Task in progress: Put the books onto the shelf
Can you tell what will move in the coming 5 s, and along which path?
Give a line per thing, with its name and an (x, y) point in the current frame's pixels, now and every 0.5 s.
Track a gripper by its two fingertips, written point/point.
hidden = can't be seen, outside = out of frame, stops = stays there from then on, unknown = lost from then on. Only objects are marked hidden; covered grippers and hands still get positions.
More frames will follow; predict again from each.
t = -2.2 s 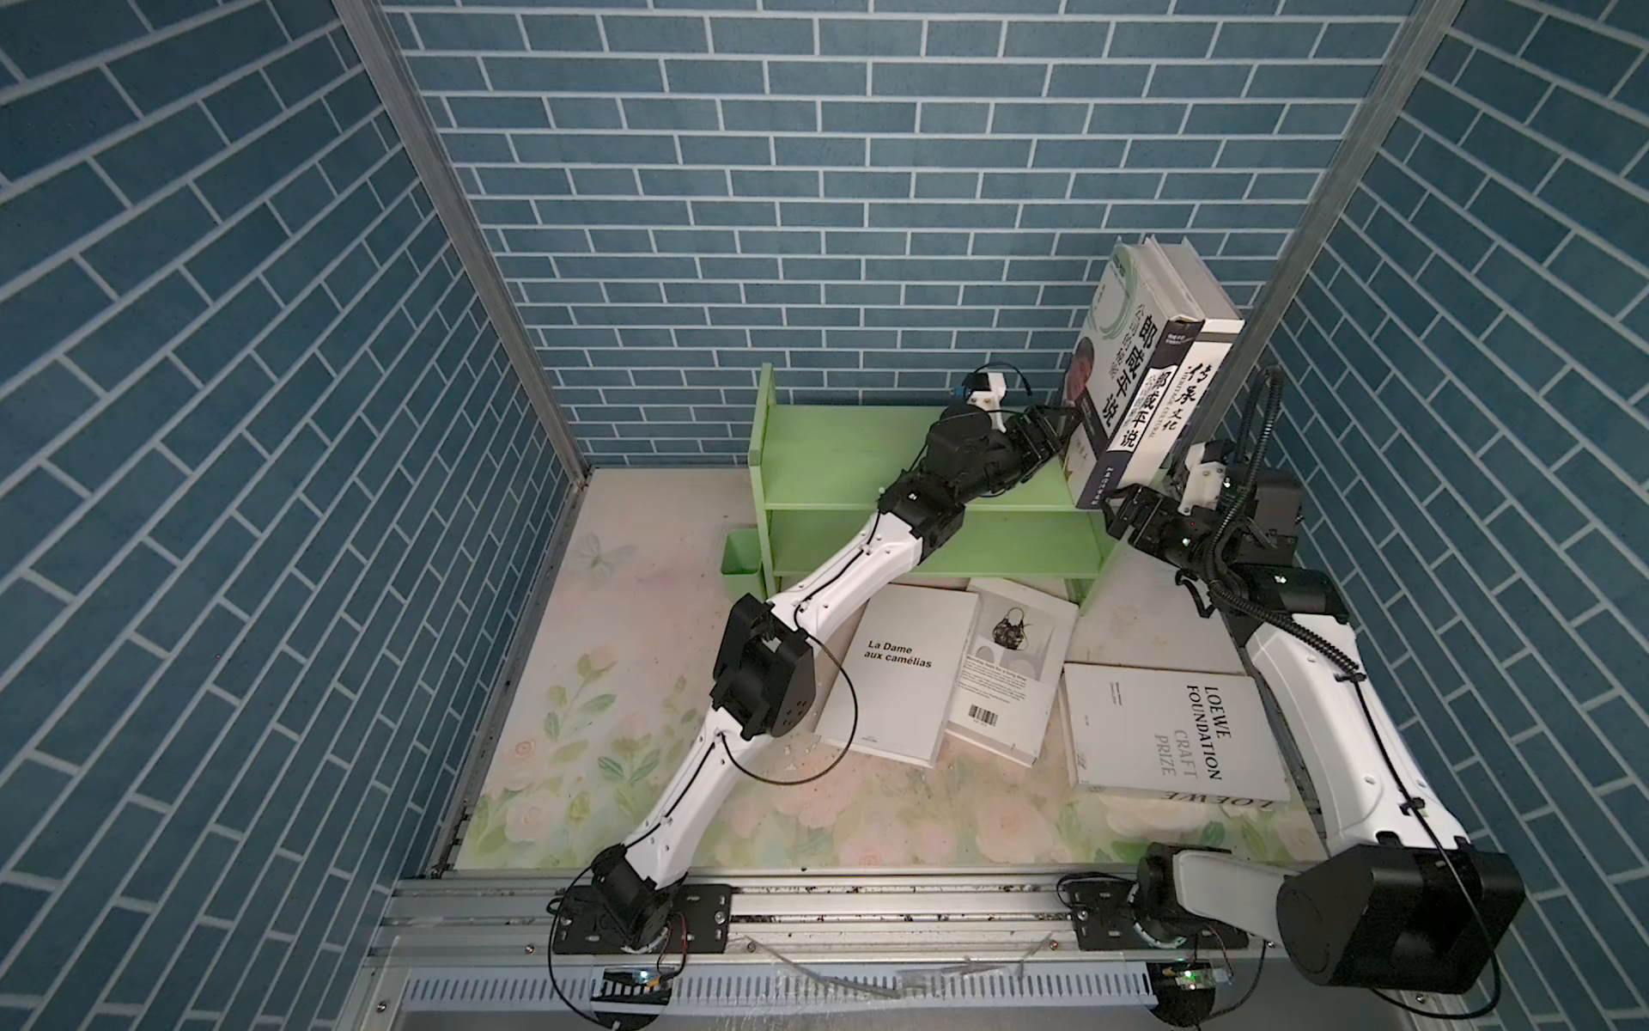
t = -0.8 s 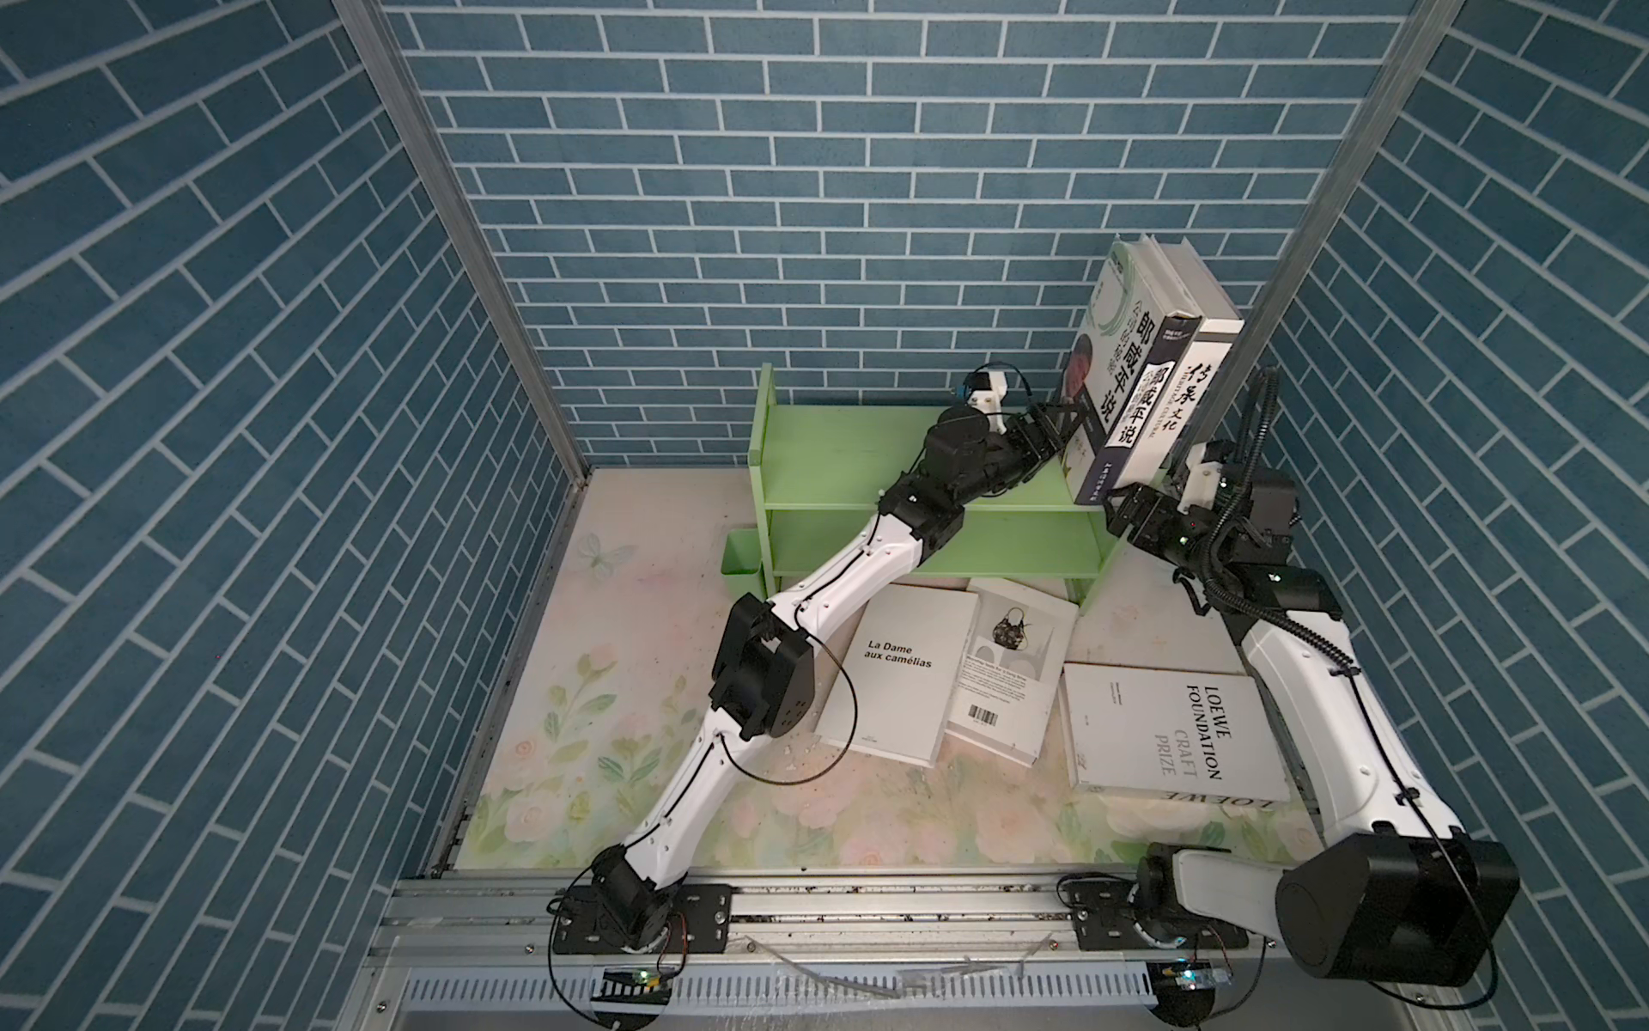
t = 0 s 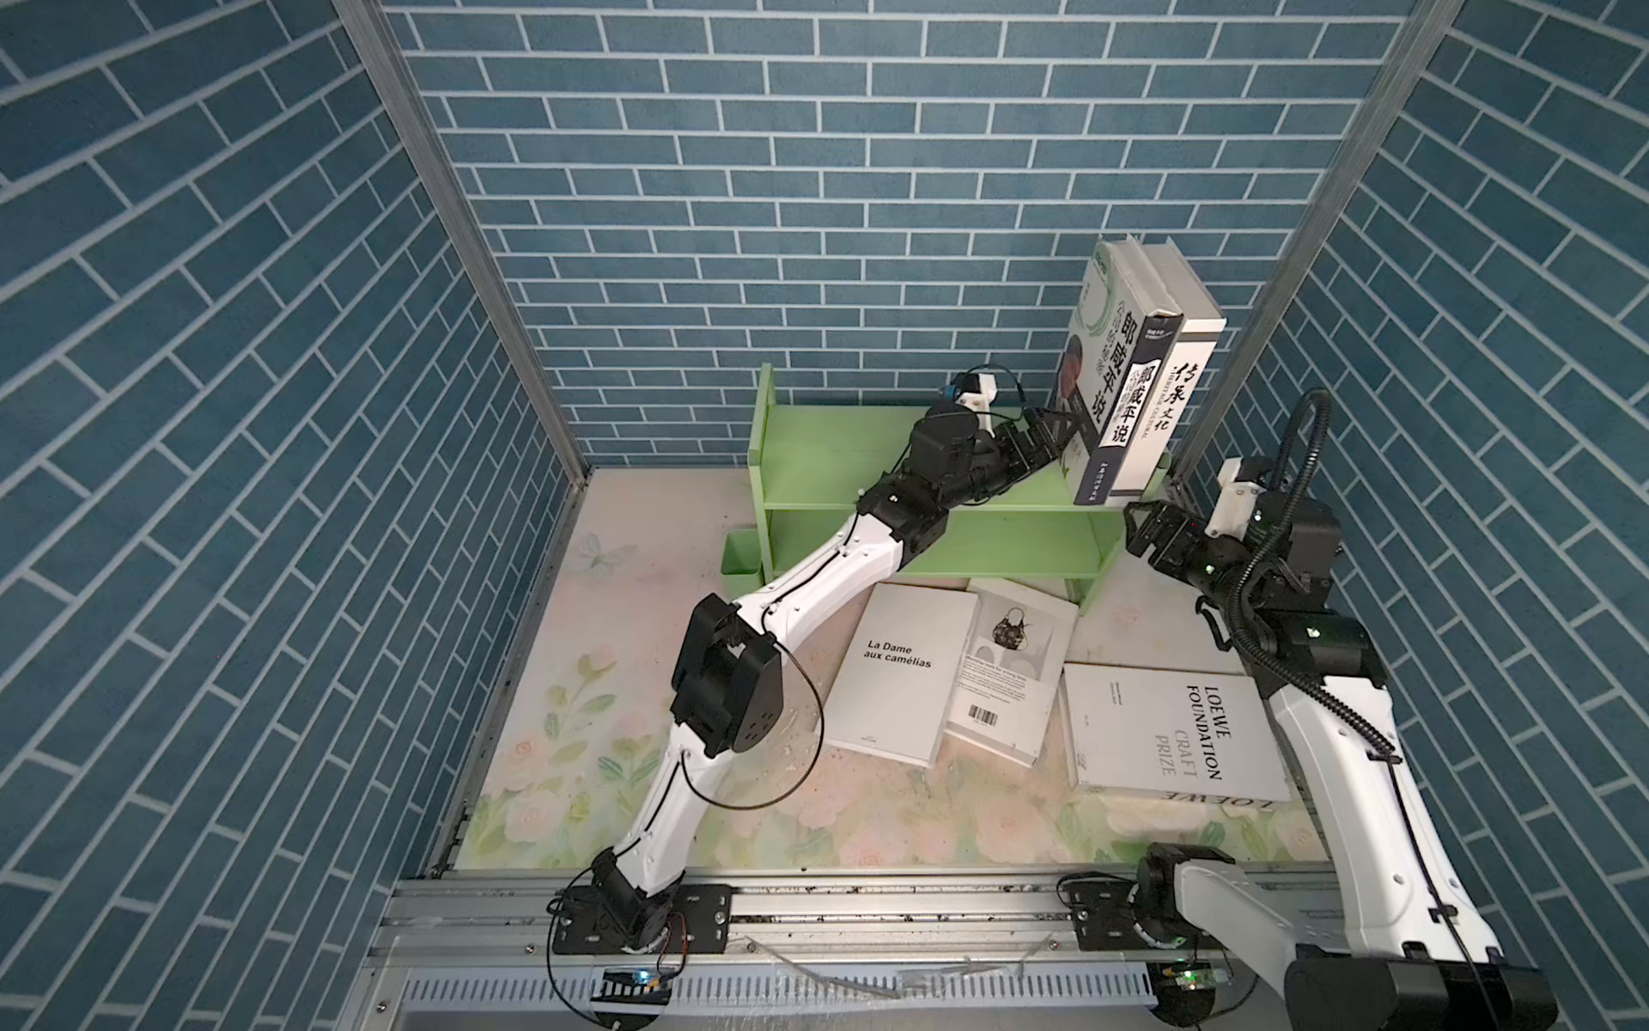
robot's left gripper: (1036, 447)/(1077, 418) (1015, 457)/(1061, 430) (946, 552)/(1004, 532) (855, 647)/(922, 632) (888, 655)/(956, 651) (874, 662)/(940, 652) (810, 690)/(872, 673) (825, 701)/(883, 684) (834, 702)/(890, 687) (821, 692)/(874, 672) (805, 650)/(856, 626)
robot's right gripper: (1130, 507)/(1184, 533) (1137, 526)/(1192, 552) (1121, 583)/(1169, 614) (1096, 653)/(1136, 693) (1090, 665)/(1129, 711) (1036, 653)/(1070, 693) (961, 666)/(996, 700) (934, 666)/(967, 699) (908, 659)/(936, 685) (906, 660)/(917, 671) (961, 666)/(969, 678)

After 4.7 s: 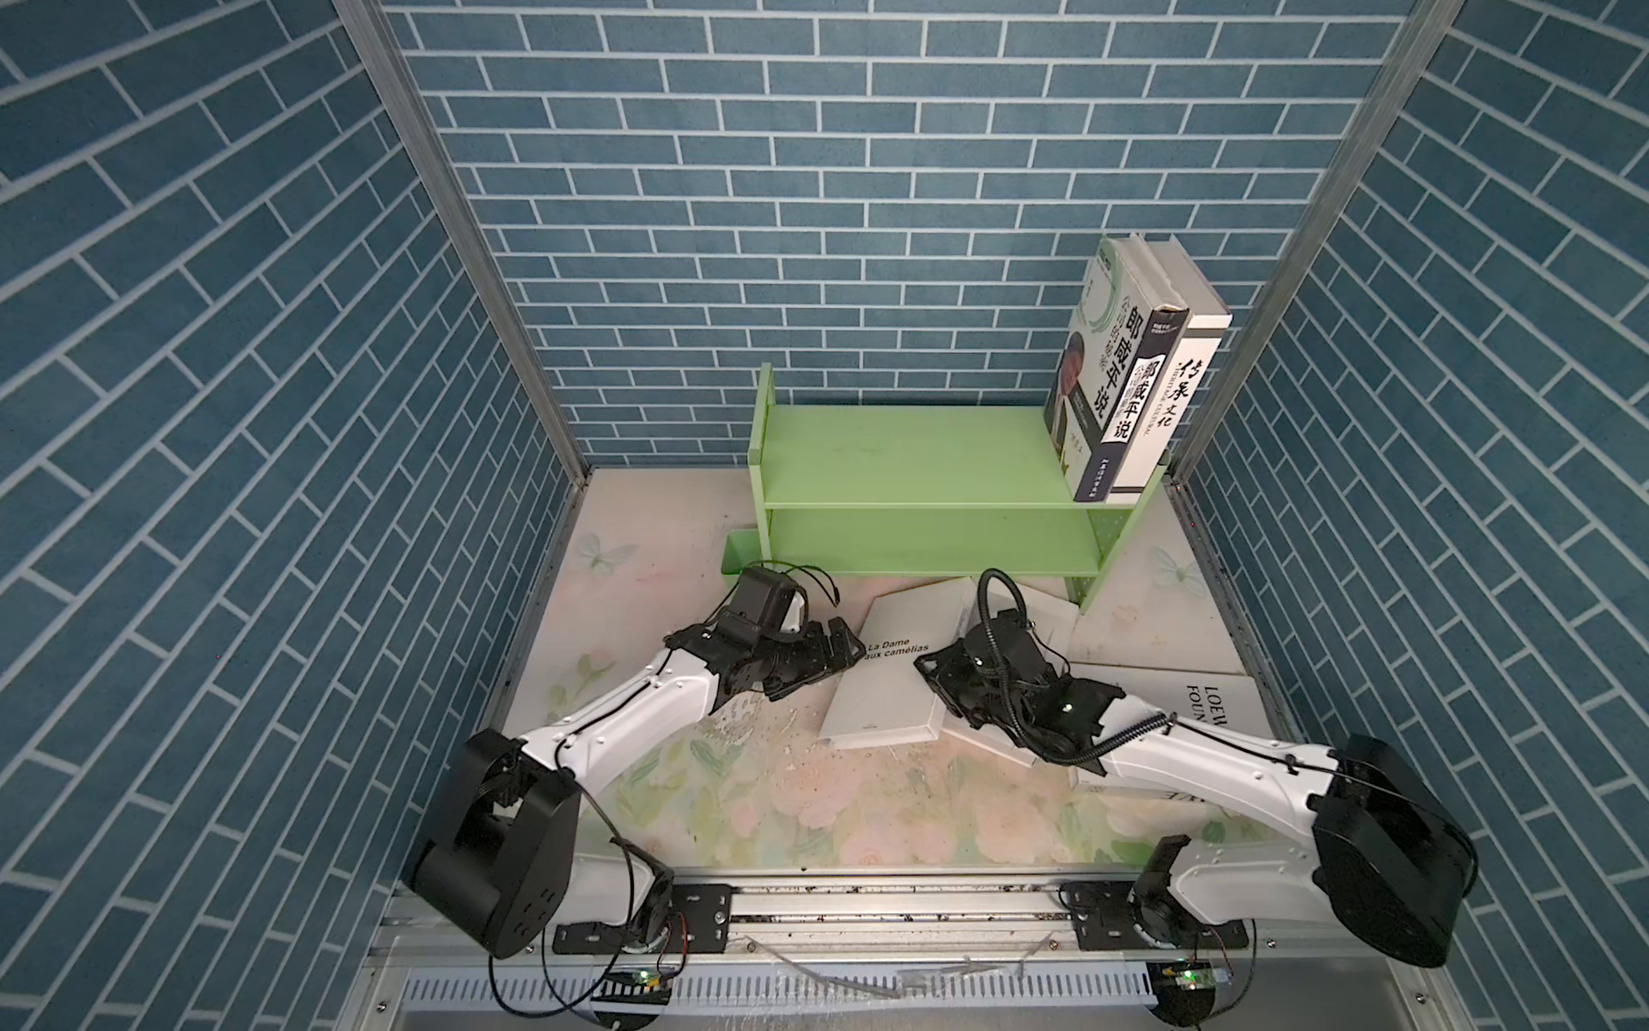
white La Dame aux camélias book: (902, 662) (933, 652) (946, 621) (913, 468) (932, 324) (949, 295) (940, 299) (930, 304) (906, 330) (846, 372) (804, 424)
robot's left gripper: (813, 674)/(864, 651) (803, 642)/(853, 616) (792, 611)/(844, 582) (787, 579)/(835, 548) (803, 552)/(838, 520) (853, 456)/(870, 420) (881, 417)/(895, 384) (898, 391)/(909, 372) (883, 400)/(891, 389) (783, 425)/(791, 411) (771, 482)/(776, 464)
robot's right gripper: (919, 660)/(928, 671) (987, 670)/(994, 683) (992, 619)/(996, 635) (921, 453)/(924, 465) (967, 342)/(967, 354) (977, 315)/(974, 328) (960, 323)/(956, 336) (956, 326)/(952, 339) (947, 343)/(938, 370) (980, 357)/(994, 384) (956, 472)/(1012, 445)

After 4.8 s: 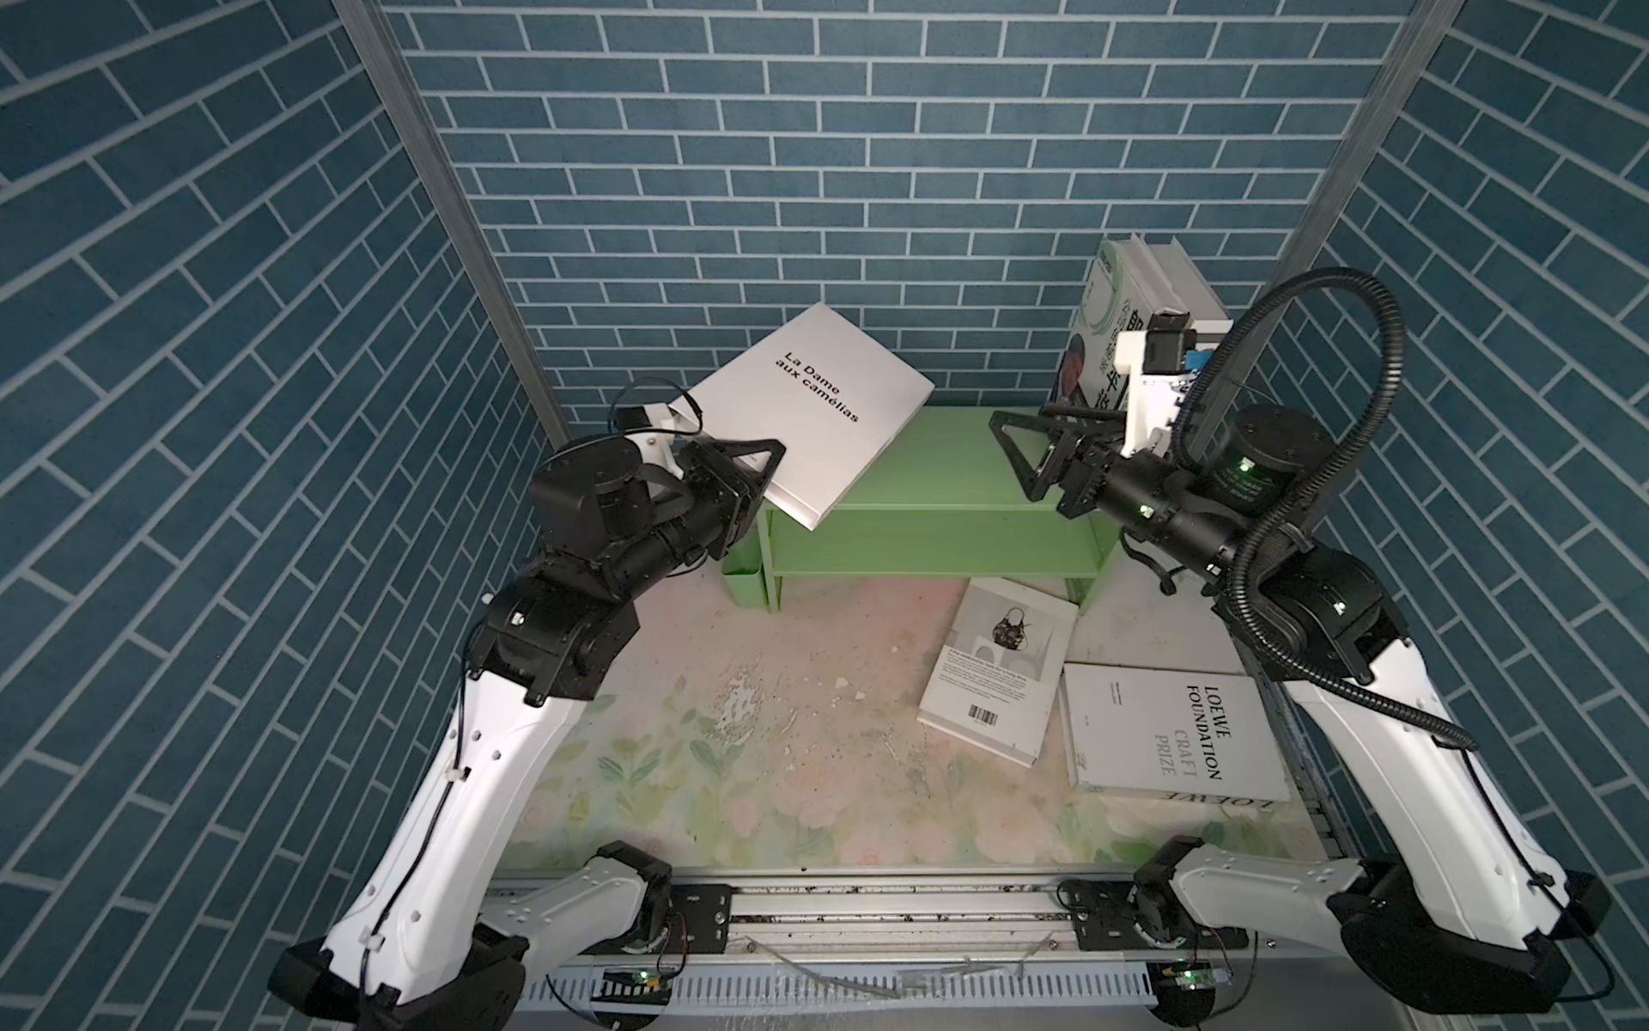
white La Dame aux camélias book: (801, 410) (808, 445) (814, 481) (825, 511) (843, 512) (853, 512) (850, 506) (846, 483) (903, 438) (1000, 385) (1076, 347)
robot's left gripper: (773, 461)/(779, 445) (764, 507)/(767, 488) (780, 524)/(783, 502) (782, 542)/(786, 517) (801, 527)/(805, 500) (813, 526)/(818, 498) (814, 515)/(820, 484) (817, 501)/(826, 435) (818, 464)/(833, 389) (838, 462)/(892, 432) (892, 436)/(955, 425)
robot's right gripper: (992, 418)/(1037, 409) (965, 502)/(1023, 470) (945, 549)/(996, 497) (906, 581)/(943, 512) (892, 574)/(923, 513) (890, 564)/(912, 522) (888, 550)/(900, 524) (882, 532)/(895, 511) (911, 487)/(929, 472) (991, 415)/(1014, 409) (1060, 386)/(1082, 388)

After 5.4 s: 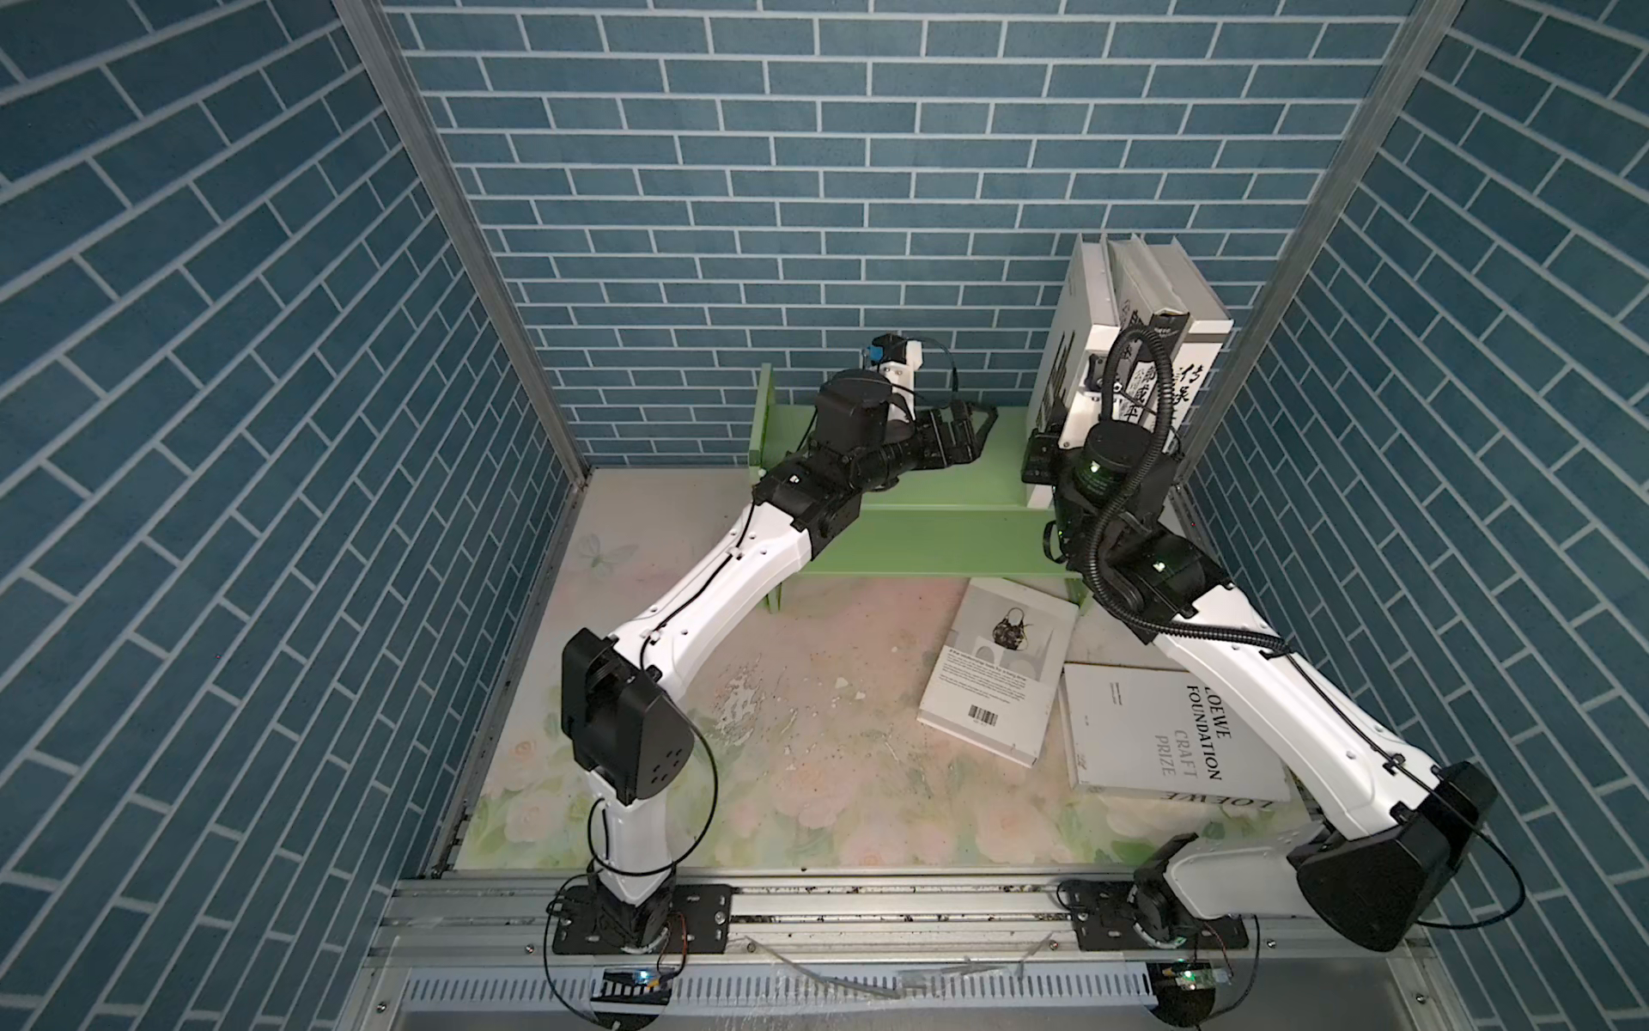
robot's left gripper: (936, 418)/(994, 410) (966, 412)/(1021, 403) (981, 423)/(1033, 410) (989, 415)/(1037, 398) (993, 428)/(1037, 403) (1007, 440)/(1049, 415) (1016, 433)/(1056, 406) (1027, 425)/(1062, 396) stops
robot's right gripper: (1057, 400)/(1078, 402) (1057, 402)/(1084, 403) (1052, 408)/(1100, 410) (1079, 437)/(1147, 441) (1099, 495)/(1177, 510) (1095, 512)/(1166, 537) (1072, 502)/(1135, 527) (1081, 501)/(1140, 530) (1072, 504)/(1126, 534) (1081, 502)/(1129, 535) (1074, 496)/(1114, 527)

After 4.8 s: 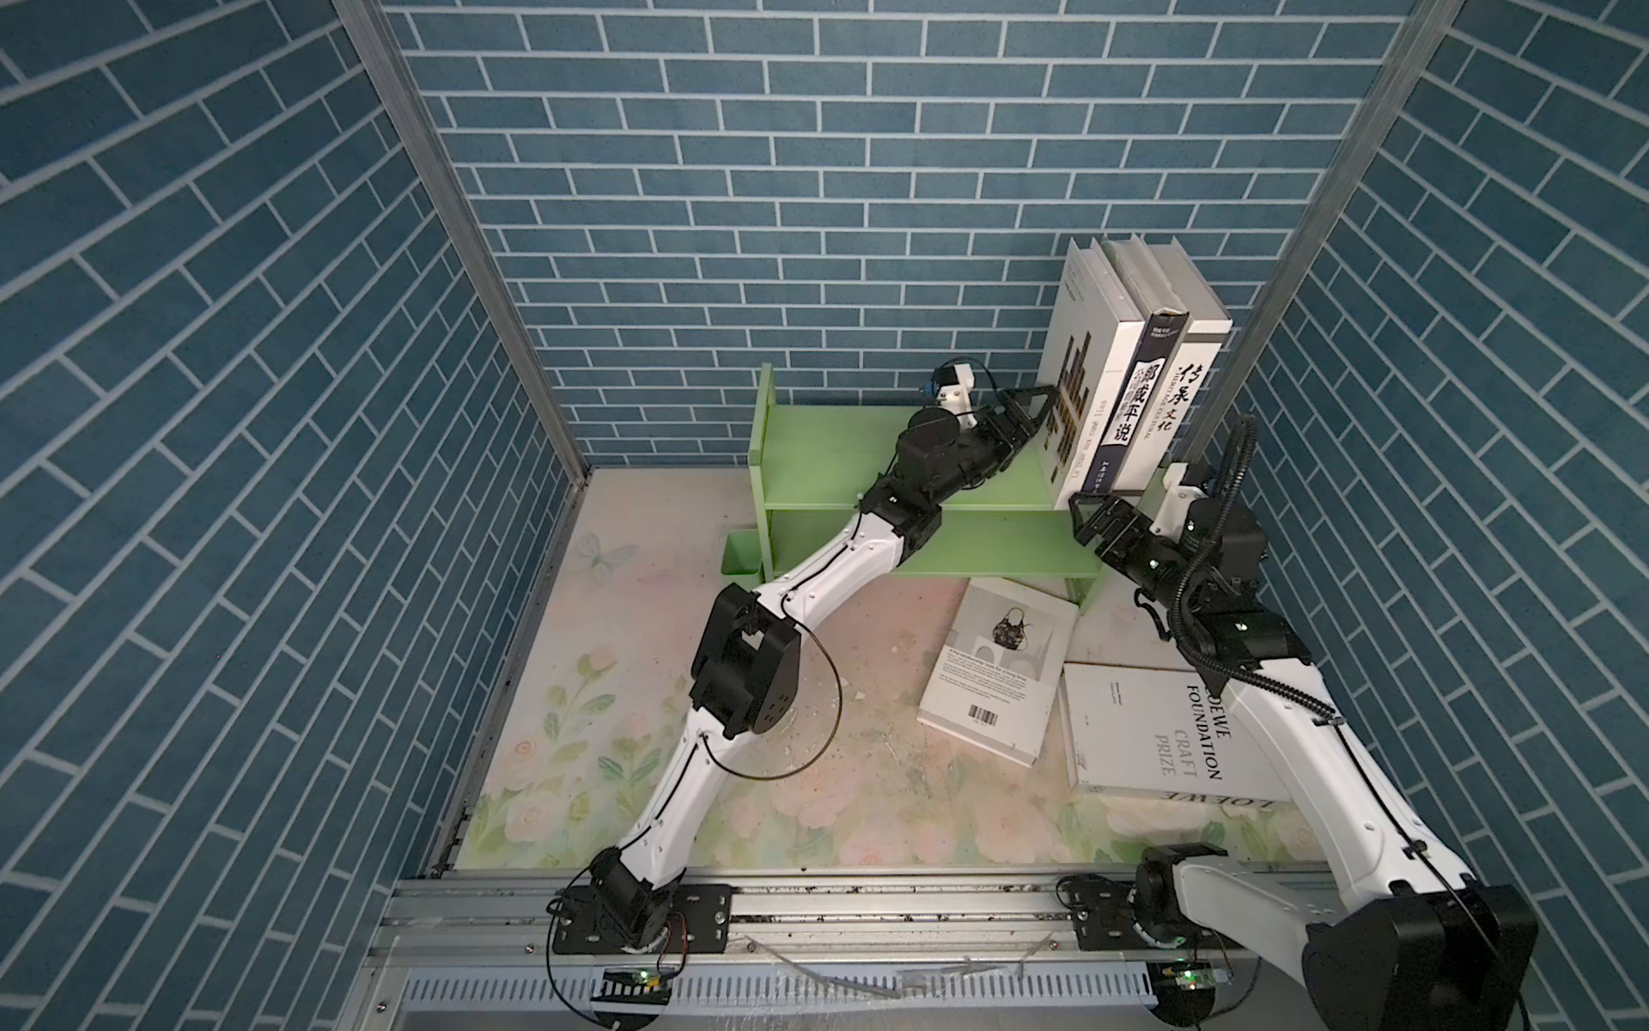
white book with portrait and barcode: (1000, 670) (1000, 670) (1000, 670) (1000, 670) (1000, 670) (1000, 670) (1000, 670) (1000, 670) (1000, 670) (996, 668) (963, 659)
robot's left gripper: (1030, 419)/(1053, 389) (1030, 418)/(1053, 388) (1031, 419)/(1056, 389) (1031, 419)/(1057, 389) (1019, 430)/(1050, 399) (991, 470)/(1031, 447) (913, 592)/(964, 595) (883, 672)/(930, 678) (901, 688)/(944, 694) (922, 686)/(960, 691) (893, 681)/(938, 687)
robot's right gripper: (1075, 497)/(1117, 528) (1071, 491)/(1108, 523) (1071, 487)/(1108, 520) (1084, 483)/(1121, 516) (1104, 499)/(1144, 535) (1116, 548)/(1159, 588) (1077, 616)/(1115, 663) (1023, 664)/(1067, 708) (1004, 684)/(1049, 725) (996, 684)/(1040, 724) (949, 690)/(997, 722)

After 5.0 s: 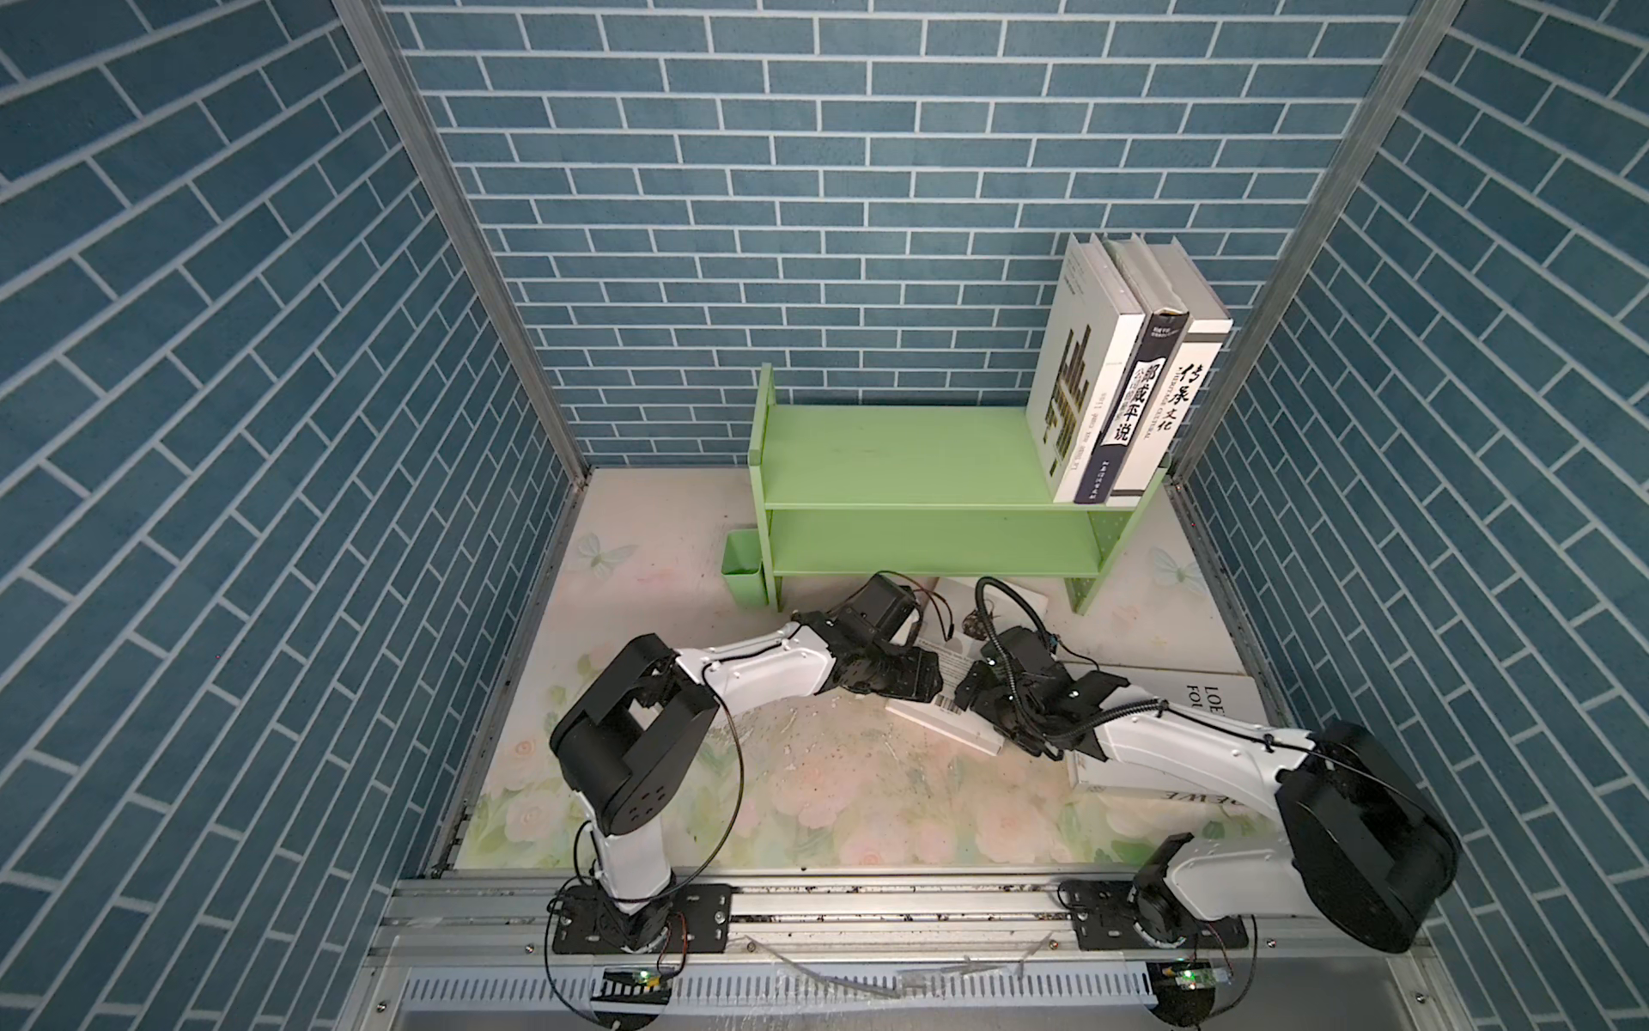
white book with portrait and barcode: (969, 660) (879, 644) stops
grey Loewe Foundation book: (1175, 732) (1175, 732) (1175, 732) (1175, 732) (1175, 732) (1175, 732) (1159, 726) (1142, 719) (1119, 704) (1078, 695) (1021, 675)
robot's left gripper: (899, 681)/(943, 687) (822, 673)/(880, 681) (774, 672)/(839, 669) (819, 659)/(883, 658) (962, 682)/(1027, 697) (1017, 700)/(1079, 708) (1043, 712)/(1101, 712) (1044, 716)/(1084, 714) (1030, 693)/(1067, 690) (999, 667)/(1040, 663) (945, 673)/(988, 666)
robot's right gripper: (956, 691)/(1004, 724) (887, 667)/(933, 694) (914, 635)/(962, 663) (1068, 591)/(1126, 631) (1208, 656)/(1267, 712) (1256, 697)/(1302, 758) (1236, 698)/(1275, 754) (1203, 685)/(1237, 738) (1171, 669)/(1204, 718) (1098, 658)/(1127, 704) (1036, 634)/(1067, 673)

